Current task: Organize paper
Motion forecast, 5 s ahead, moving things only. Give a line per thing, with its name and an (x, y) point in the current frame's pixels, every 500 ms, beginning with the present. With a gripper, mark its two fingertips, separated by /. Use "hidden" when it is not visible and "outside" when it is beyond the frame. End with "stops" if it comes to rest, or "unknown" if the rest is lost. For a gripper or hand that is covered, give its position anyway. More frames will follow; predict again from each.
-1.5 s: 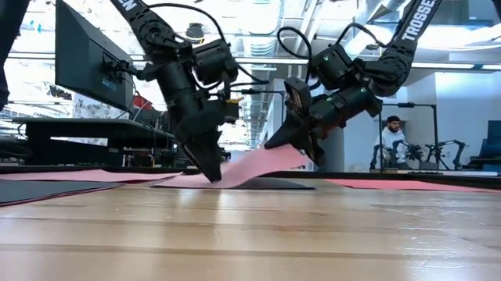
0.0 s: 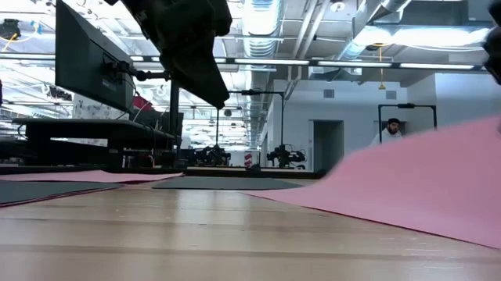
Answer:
pink paper sheet: (423, 189) (417, 199) (412, 210) (410, 217) (423, 215) (436, 212) (452, 209) (467, 205) stops
robot's left gripper: (224, 105)/(228, 98) (223, 101)/(227, 92) (222, 99)/(226, 89) (226, 94)/(230, 83) (219, 93)/(220, 81) (219, 93)/(220, 81) (219, 93)/(221, 80) (220, 92)/(222, 80) (220, 92)/(223, 80) (227, 127)/(228, 124) (238, 153)/(240, 150)
robot's right gripper: outside outside outside (449, 96)/(412, 109) (450, 215)/(407, 204) (498, 219)/(467, 204) outside outside outside (412, 124)/(410, 137) (346, 171)/(343, 166)

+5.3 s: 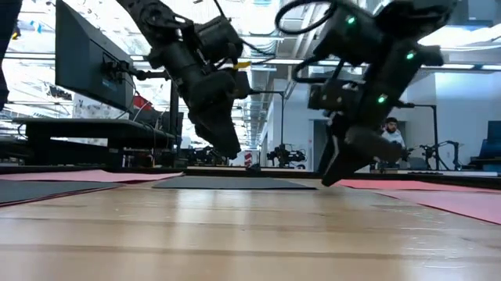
robot's left gripper: (235, 157)/(238, 152) (224, 160)/(229, 155) (223, 190)/(228, 186) (222, 198)/(228, 194) stops
robot's right gripper: (325, 183)/(320, 172) (323, 191)/(311, 176) (326, 192)/(313, 177) (331, 193)/(317, 178) (337, 190)/(322, 175) (327, 187)/(313, 173) (318, 179)/(307, 163) (336, 187)/(322, 171) (328, 185)/(314, 170) (325, 183)/(313, 167) (332, 185)/(321, 173)

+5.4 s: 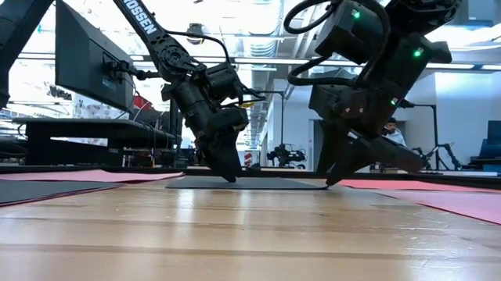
black paper sheet: (242, 183) (242, 183) (243, 182) (250, 177) (241, 169) (237, 174) (234, 179) stops
robot's left gripper: (220, 196)/(226, 192) (220, 196)/(226, 192) (221, 196)/(226, 192) (221, 196)/(227, 192) (221, 194)/(227, 189) (226, 143)/(231, 139) (229, 136)/(234, 139) (230, 137)/(234, 142) (233, 143)/(238, 148) (228, 138)/(231, 148) (224, 143)/(225, 146)
robot's right gripper: (329, 183)/(321, 174) (328, 188)/(320, 180) (328, 193)/(324, 189) (324, 185)/(324, 185) (310, 168)/(310, 168) stops

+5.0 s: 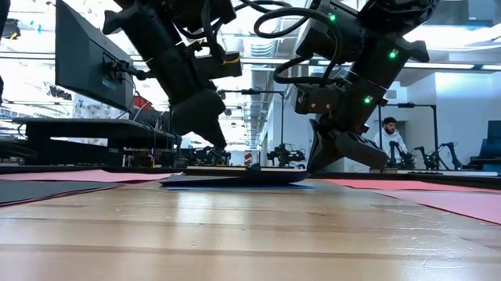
black paper sheet: (233, 179) (233, 177) (231, 173) (230, 173) (230, 173) (229, 172) (229, 164) stops
robot's left gripper: (224, 143)/(225, 146) (228, 135)/(233, 150) (230, 138)/(234, 161) (226, 142)/(232, 168) (215, 132)/(221, 158) (179, 122)/(186, 147) (201, 131)/(206, 153) (206, 136)/(209, 156) (206, 139)/(211, 158) (222, 153)/(226, 177) (213, 164)/(214, 170)
robot's right gripper: (310, 170)/(310, 170) (307, 169)/(307, 169) (287, 144)/(287, 144) (289, 147)/(289, 147) (288, 148)/(288, 148) (286, 143)/(286, 143) (280, 117)/(280, 117) stops

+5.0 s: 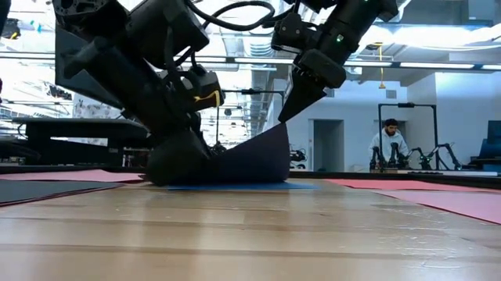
black paper sheet: (229, 162) (233, 154) (236, 170) (229, 181) (227, 183) (226, 183) (223, 182) (218, 181) stops
robot's left gripper: (213, 164)/(214, 170) (228, 145)/(228, 145) (246, 106)/(246, 106) (236, 79)/(236, 79) (209, 143)/(209, 143) (228, 145)/(228, 145) (227, 157)/(227, 157) (209, 180)/(209, 180) (205, 186)/(205, 186) stops
robot's right gripper: (281, 120)/(281, 120) (289, 109)/(289, 109) (313, 54)/(310, 57) (318, 72)/(316, 76) (337, 183)/(327, 173) (316, 190)/(303, 176) (301, 186)/(292, 173) (289, 180)/(283, 167) (285, 177)/(279, 165) (296, 185)/(287, 173) (288, 183)/(281, 175)

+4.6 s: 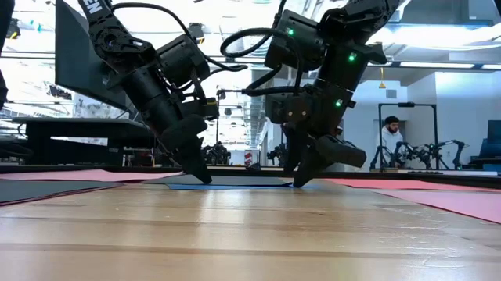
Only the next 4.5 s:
black paper sheet: (218, 181) (218, 180) (220, 180) (221, 174) (223, 152) (222, 152) (224, 151) (227, 144) (225, 141) (223, 140)
robot's left gripper: (205, 186)/(205, 186) (205, 186)/(205, 186) (208, 185)/(208, 185) (205, 126)/(205, 126) (177, 140)/(174, 150) (191, 165)/(192, 182) (198, 165)/(198, 166) (196, 134)/(196, 134) (192, 122)/(192, 122) (191, 121)/(191, 121)
robot's right gripper: (296, 186)/(287, 174) (287, 182)/(282, 176) (285, 179)/(285, 179) (277, 165)/(277, 165) (272, 112)/(272, 112) (276, 114)/(276, 114) (276, 114)/(276, 114) (276, 113)/(276, 113) (280, 103)/(279, 102) (291, 90)/(292, 89)

